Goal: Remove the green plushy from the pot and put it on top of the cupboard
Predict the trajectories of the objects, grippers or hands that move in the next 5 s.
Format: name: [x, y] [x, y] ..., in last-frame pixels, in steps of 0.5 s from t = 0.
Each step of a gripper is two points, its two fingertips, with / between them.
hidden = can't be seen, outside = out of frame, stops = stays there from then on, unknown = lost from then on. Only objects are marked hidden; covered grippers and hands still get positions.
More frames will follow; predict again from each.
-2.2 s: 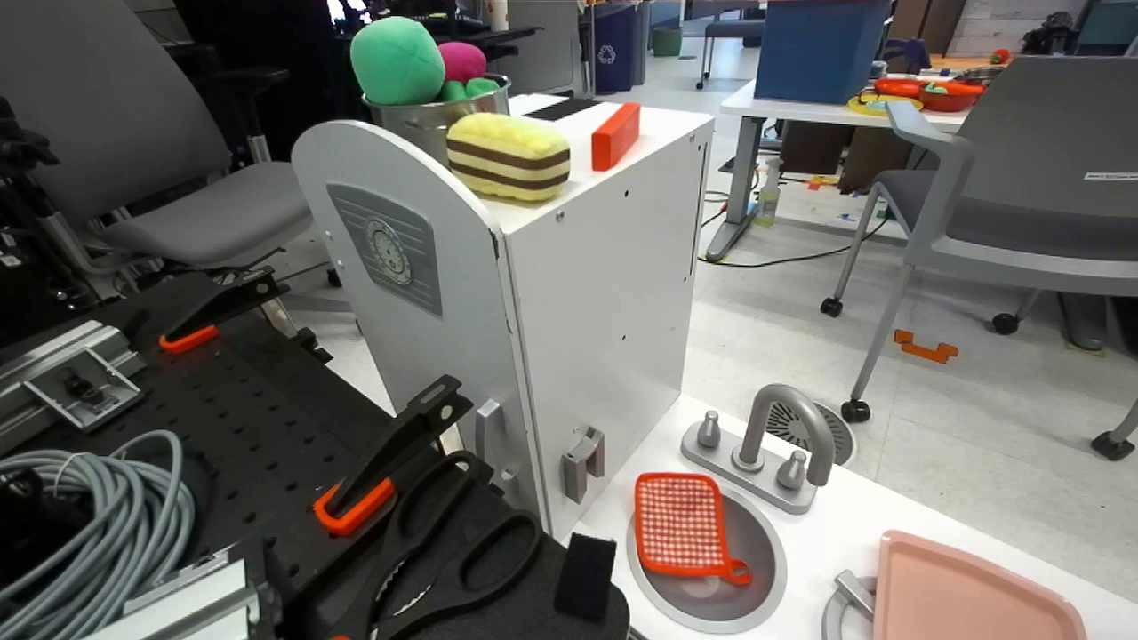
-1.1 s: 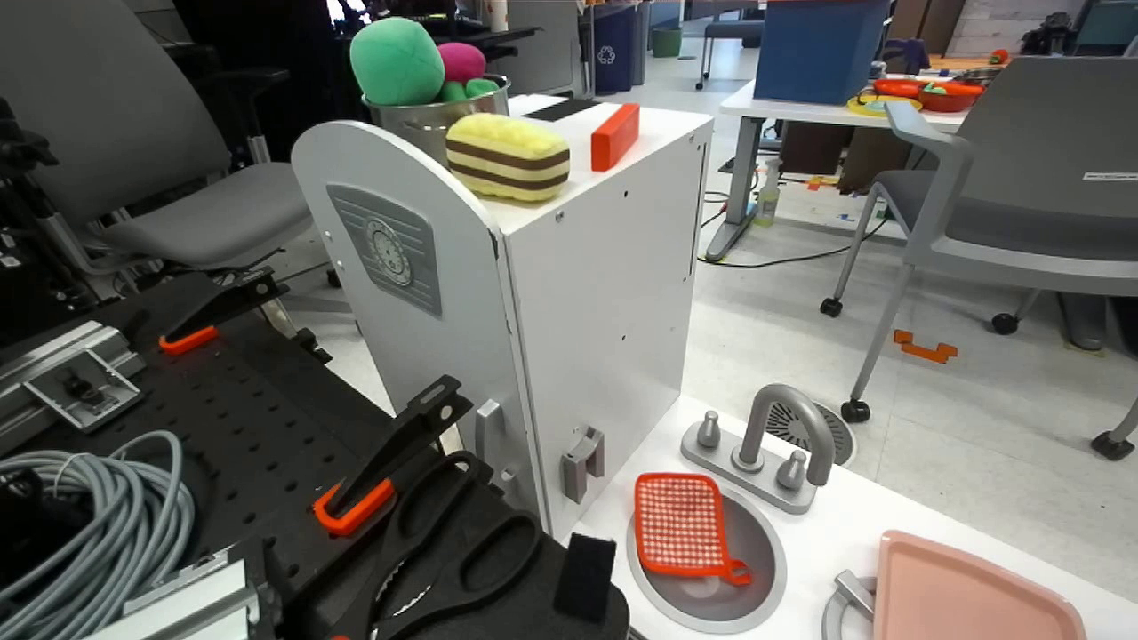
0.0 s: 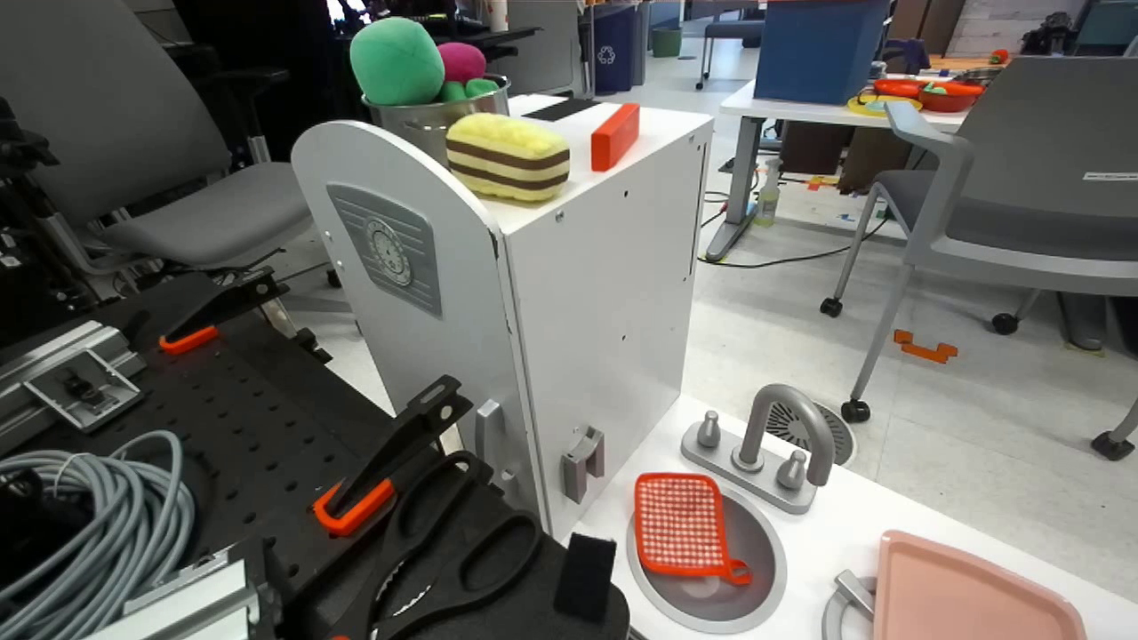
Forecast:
gripper: outside outside outside outside [404, 25]/[388, 12] [406, 39]/[390, 25] [405, 49]/[394, 39] [402, 48]/[396, 43] outside outside [382, 44]/[379, 25]

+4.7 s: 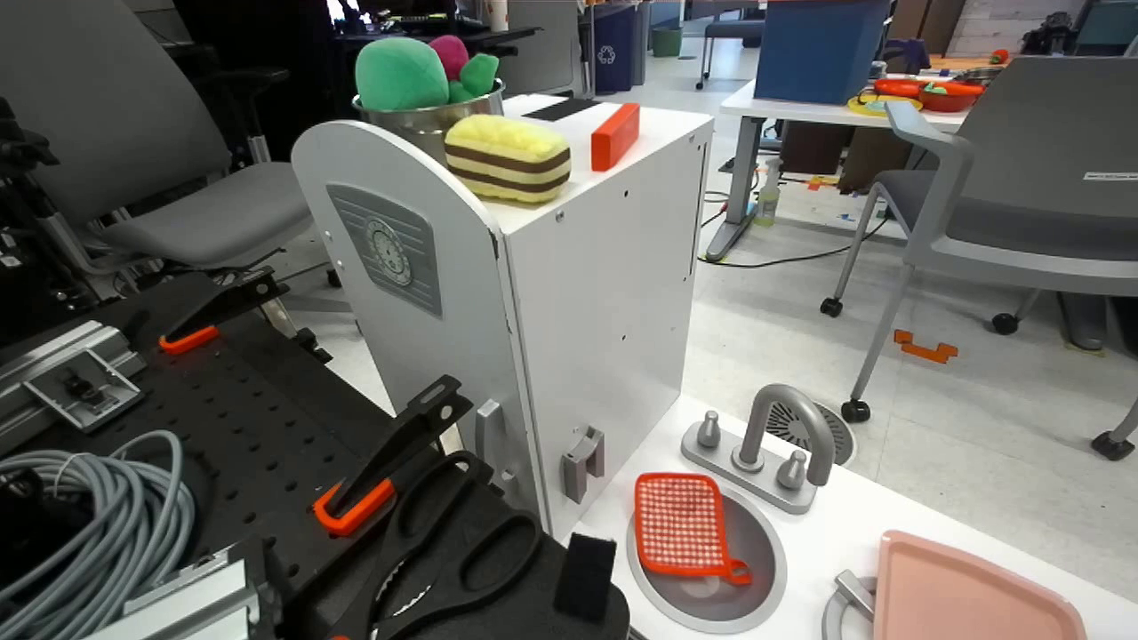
green plush ball: [402, 80] [402, 80] [407, 82] [406, 76] [406, 70] [389, 8] hidden hidden [505, 0] [575, 88] [569, 90]
magenta plush radish with green leaves: [453, 69] [454, 69] [457, 71] [459, 70] [460, 69] [432, 81] stops
gripper: outside [383, 46]/[379, 26] [388, 71]/[384, 50] [387, 65]/[384, 46] [386, 59]/[384, 41] outside outside outside outside outside outside

